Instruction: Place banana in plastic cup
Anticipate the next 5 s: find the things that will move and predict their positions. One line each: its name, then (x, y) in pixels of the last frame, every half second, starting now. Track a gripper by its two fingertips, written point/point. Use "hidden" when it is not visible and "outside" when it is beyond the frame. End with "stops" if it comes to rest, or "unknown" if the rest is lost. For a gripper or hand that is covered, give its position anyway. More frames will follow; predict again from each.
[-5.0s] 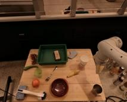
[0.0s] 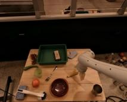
yellow banana: (73, 74) (73, 73) (73, 72) (72, 72) (72, 71) (72, 70) (71, 70) (71, 69) (71, 68) (70, 68) (70, 67)
robot's right gripper: (82, 78)/(76, 67) (81, 78)/(75, 67) (81, 78)/(74, 67) (80, 77)/(74, 66) (80, 77)/(74, 67) (79, 75)/(75, 69) (77, 72)/(77, 71) (75, 70)/(74, 69) (75, 67)/(74, 66) (74, 65)/(74, 64) (74, 63)/(73, 62)

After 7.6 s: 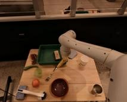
yellow banana: (62, 63) (59, 63) (55, 63) (52, 64) (48, 64) (45, 65) (44, 66) (42, 66) (41, 68) stops
robot's right gripper: (65, 59)/(64, 57) (62, 58)/(61, 57) (59, 58)/(58, 57) (55, 59)/(54, 58) (50, 60)/(49, 59) (47, 61)/(46, 60) (45, 62)/(43, 61) (44, 63)/(42, 62) (43, 63)/(41, 63) (43, 64)/(40, 63) (41, 63)/(40, 63)

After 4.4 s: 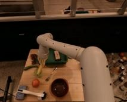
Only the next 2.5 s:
yellow banana: (41, 68) (40, 68) (39, 68) (38, 69) stops
robot's right gripper: (43, 64)/(41, 63) (42, 63)/(40, 63) (40, 63)/(39, 63) (39, 64)/(39, 64) (42, 65)/(35, 64) (45, 66)/(32, 62)

